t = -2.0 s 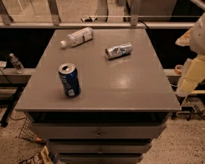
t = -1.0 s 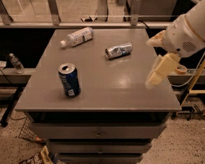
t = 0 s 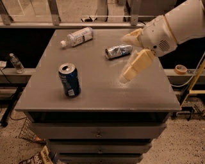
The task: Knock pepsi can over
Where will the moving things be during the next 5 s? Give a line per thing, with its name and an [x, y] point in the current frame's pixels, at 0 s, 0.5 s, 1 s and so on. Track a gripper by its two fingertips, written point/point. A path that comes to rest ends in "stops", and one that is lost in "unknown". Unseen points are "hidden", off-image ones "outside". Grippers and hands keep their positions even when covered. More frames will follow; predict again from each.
blue pepsi can: [70, 80] [70, 80] [70, 80] [70, 80] [70, 80] [69, 81] [67, 83] [66, 81] [71, 72] [76, 68] [81, 67]
robot gripper: [122, 81]/[121, 39] [105, 91]/[105, 49] [88, 102]/[89, 60] [80, 104]/[82, 63] [75, 105]/[78, 66] [71, 102]/[74, 68] [65, 92]/[68, 75] [65, 88]/[68, 72] [71, 79]/[72, 65] [76, 74]/[77, 61] [81, 74]/[82, 61]

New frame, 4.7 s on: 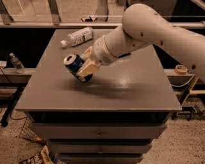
blue pepsi can: [78, 68] [83, 66] [82, 66] [79, 68] [76, 74] [72, 78] [71, 79] stops
robot gripper: [78, 74]/[78, 61] [83, 73]/[83, 61] [83, 74]/[83, 61] [81, 77]/[79, 64] [79, 81]/[75, 69] [77, 85]/[71, 73] [76, 86]/[70, 75] [77, 87]/[70, 74] [79, 91]/[69, 72] [88, 84]/[75, 61] [97, 78]/[82, 51]

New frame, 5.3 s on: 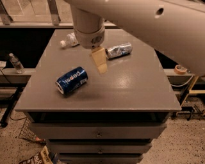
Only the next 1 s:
robot gripper: [103, 74]/[86, 43] [123, 70]/[114, 38] [143, 72]/[142, 39]

